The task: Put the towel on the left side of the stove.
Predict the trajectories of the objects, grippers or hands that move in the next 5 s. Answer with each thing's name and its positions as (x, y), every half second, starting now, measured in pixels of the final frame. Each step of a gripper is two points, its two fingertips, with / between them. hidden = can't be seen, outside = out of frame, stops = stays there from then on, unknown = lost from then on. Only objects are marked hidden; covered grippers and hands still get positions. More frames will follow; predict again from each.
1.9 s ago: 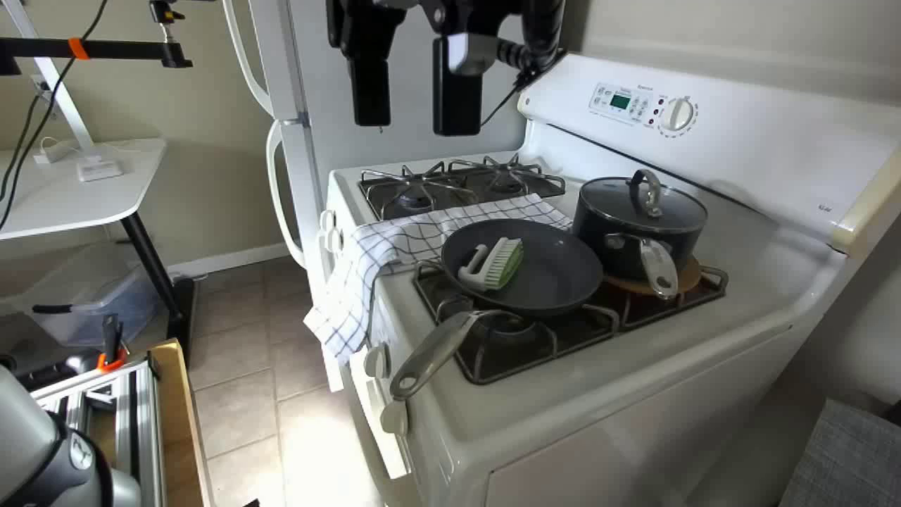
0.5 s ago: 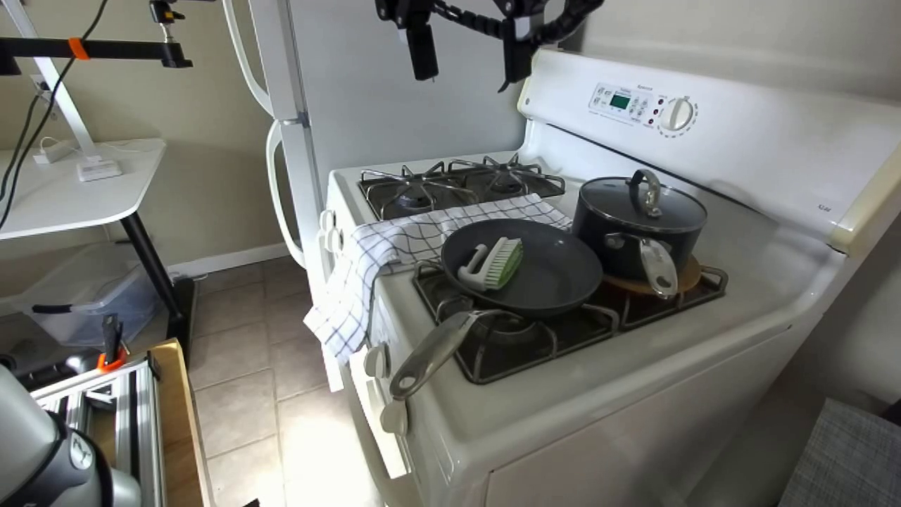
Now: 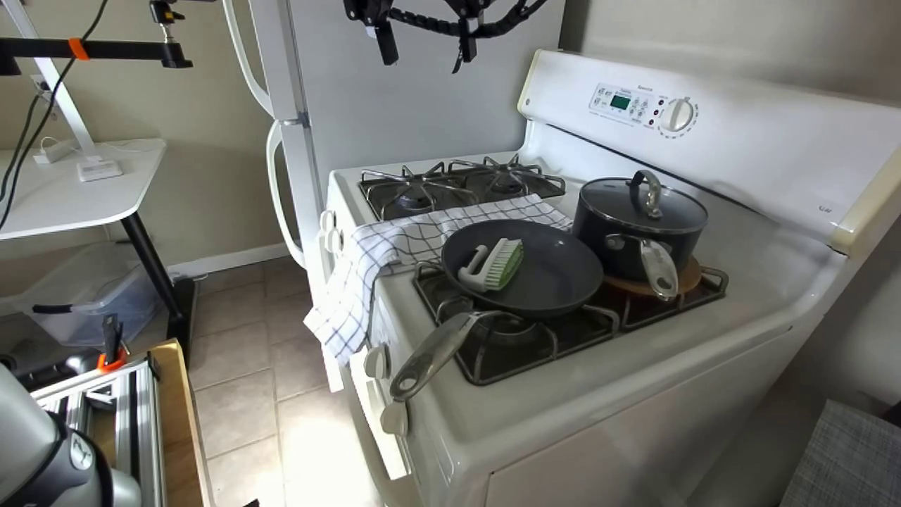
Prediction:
black two-finger gripper: (390, 63)/(467, 61) (395, 61)/(473, 58) (385, 97)/(452, 90) (379, 129)/(438, 119) (384, 156)/(441, 146) (389, 205)/(441, 195) (396, 214)/(447, 205) (402, 223)/(452, 214) (409, 231)/(455, 223) (415, 234)/(452, 228) (421, 238)/(448, 233)

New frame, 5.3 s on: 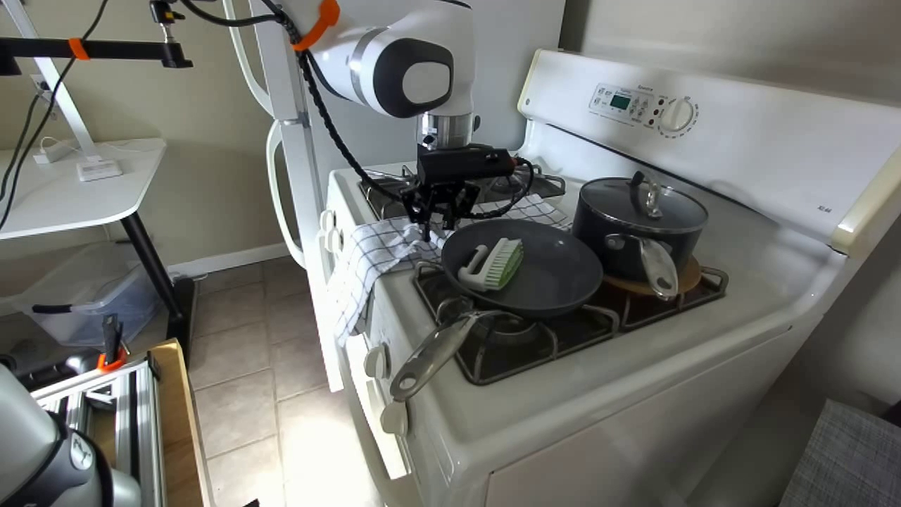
white checkered towel: (427, 245) (431, 236) (453, 210) (491, 158) (503, 128) (522, 106) (553, 73) (544, 73) (528, 72) (517, 90) (525, 98)
black two-finger gripper: (425, 241)/(446, 237) (443, 225)/(451, 224) (468, 168)/(477, 166) (494, 88)/(504, 85) (506, 51)/(516, 49) (532, 29)/(542, 28) (569, 0)/(579, 0) (562, 0)/(572, 0) (536, 0)/(546, 0) (521, 9)/(529, 9) (526, 21)/(534, 21)

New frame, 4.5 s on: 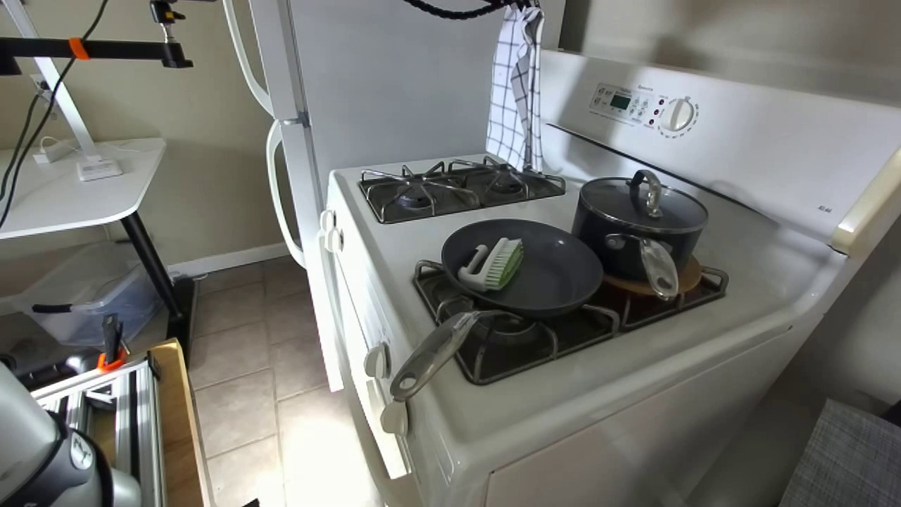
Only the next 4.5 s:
white checkered towel: (517, 92) (526, 98) (513, 108) (498, 117) (483, 127) (478, 129) (464, 148) (462, 161) (461, 172) (455, 175)
black two-finger gripper: (520, 10)/(528, 10) (526, 22)/(535, 22) (510, 38)/(518, 38) (492, 55)/(500, 54) (474, 72)/(481, 70) (465, 78)/(472, 77) (433, 108)/(440, 107) (421, 126)/(433, 124) (416, 135)/(436, 131) (434, 103)/(476, 94)

